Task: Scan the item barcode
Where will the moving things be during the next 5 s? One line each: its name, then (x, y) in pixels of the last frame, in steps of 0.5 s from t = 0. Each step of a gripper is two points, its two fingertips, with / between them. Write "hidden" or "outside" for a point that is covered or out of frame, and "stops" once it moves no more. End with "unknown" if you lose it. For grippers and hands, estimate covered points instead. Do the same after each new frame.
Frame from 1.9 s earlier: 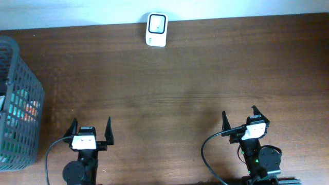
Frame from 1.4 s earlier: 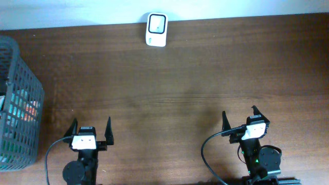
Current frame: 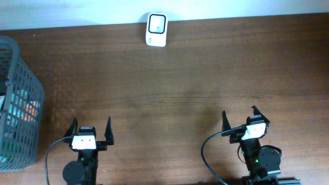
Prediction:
robot's left gripper: (77, 119)/(106, 119) (79, 119)/(108, 119) (80, 118)/(109, 119) (78, 112)/(107, 113) (76, 102)/(106, 104) (73, 85)/(102, 85) (72, 79)/(101, 79) (28, 57)/(66, 50) outside outside outside/(7, 133)

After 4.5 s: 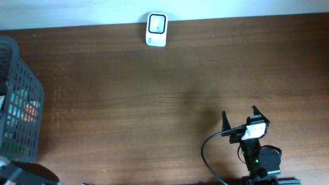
jar with green lid: (10, 148) hidden hidden hidden hidden hidden (1, 66) (89, 65) (128, 74) (149, 86) (149, 86)
robot's left gripper: outside outside/(7, 133) outside/(7, 135) outside/(13, 139) (5, 157)/(15, 142) (1, 148)/(9, 133) outside (81, 54)/(98, 49) (139, 73)/(153, 76) (143, 80)/(156, 80) (139, 82)/(158, 81)

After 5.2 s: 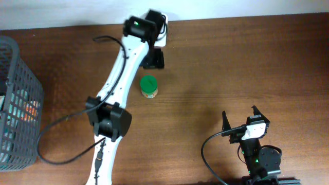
light teal packet: (16, 104) (16, 104) (16, 104) (16, 104) hidden hidden hidden (2, 92) (33, 55) (103, 80) (127, 94)
small orange pack: (31, 110) (31, 110) (31, 110) (31, 110) (31, 110) (32, 109) (32, 107) (31, 102) (27, 103) stops
robot's left gripper: (139, 69)/(158, 68) (51, 30)/(75, 20) outside outside outside/(11, 94) (12, 112)/(27, 100) (17, 108)/(18, 108) outside (34, 57)/(34, 57) (105, 78)/(105, 78) (128, 94)/(128, 94)

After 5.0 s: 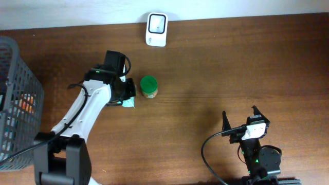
light teal packet: (127, 94) (135, 99) stops
small orange pack: (27, 103) (27, 103) (27, 103) (27, 103) (27, 103) (24, 102) (22, 101) (89, 86) (157, 72) (177, 86) (178, 90)
robot's left gripper: (128, 94)/(128, 94) (120, 94)/(133, 91) (39, 59)/(56, 50) outside (6, 107)/(18, 96) (24, 110)/(29, 106) (17, 103)/(17, 103) (22, 49)/(22, 49) (158, 64)/(158, 64) (177, 79)/(184, 83) (167, 67)/(177, 71)

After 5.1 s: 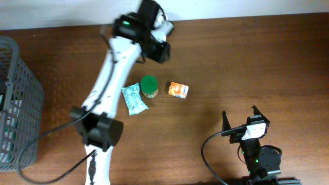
white tube with gold cap: (11, 118) (11, 118) (11, 118) (11, 118) (11, 118) (11, 117) (11, 115) (17, 111) (44, 97) (72, 83) (96, 88)
robot's left gripper: (155, 52)/(167, 57) (10, 47)/(25, 38) outside outside outside outside outside outside outside (56, 64)/(56, 64) (102, 85)/(102, 85)

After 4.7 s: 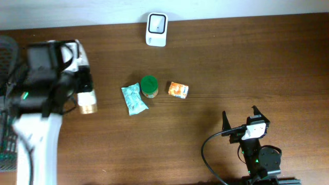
white tube with gold cap: (83, 77) (105, 95) (117, 96) stops
green and white bag: (13, 125) (13, 125) (13, 125) (13, 125) (13, 125) (13, 125) (13, 120) (12, 116) (11, 115) hidden hidden
robot's left gripper: (84, 75)/(84, 75) (105, 91)/(105, 91) (101, 95)/(124, 94) (75, 55)/(104, 50) outside outside outside/(21, 113) (12, 121)/(20, 119) (10, 117)/(10, 117) outside (76, 40)/(76, 40)

